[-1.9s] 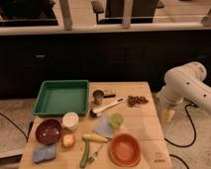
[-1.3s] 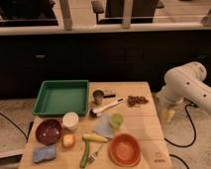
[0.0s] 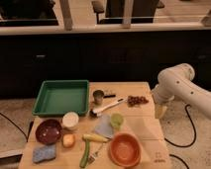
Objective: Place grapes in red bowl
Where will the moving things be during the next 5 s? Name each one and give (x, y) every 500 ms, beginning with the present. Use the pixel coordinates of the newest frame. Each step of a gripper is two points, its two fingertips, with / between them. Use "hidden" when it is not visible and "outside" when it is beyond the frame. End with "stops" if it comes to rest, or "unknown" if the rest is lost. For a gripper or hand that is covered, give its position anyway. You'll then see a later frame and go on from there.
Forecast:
robot's right gripper: (158, 118)/(151, 96) (155, 117)/(149, 96) (154, 116)/(148, 95) (153, 115)/(146, 95) (152, 114)/(145, 94) (150, 113)/(143, 94) (150, 112)/(142, 94) (149, 112)/(141, 94) (148, 113)/(141, 95) (148, 113)/(139, 96) (147, 113)/(139, 97)

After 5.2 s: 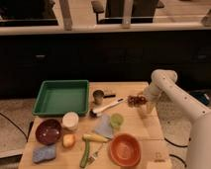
robot's right gripper: (147, 114)/(138, 97) (147, 114)/(138, 97) (147, 114)/(138, 98) (147, 115)/(138, 98) (147, 115)/(138, 99) (148, 116)/(138, 100) (148, 116)/(138, 100) (148, 117)/(139, 101) stops

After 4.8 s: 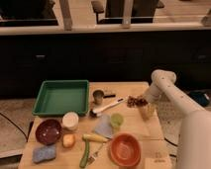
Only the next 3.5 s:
robot's right gripper: (149, 118)/(138, 102) (149, 118)/(138, 102) (149, 118)/(139, 102) (149, 115)/(139, 99) (147, 113)/(137, 97) (143, 112)/(134, 96) stops

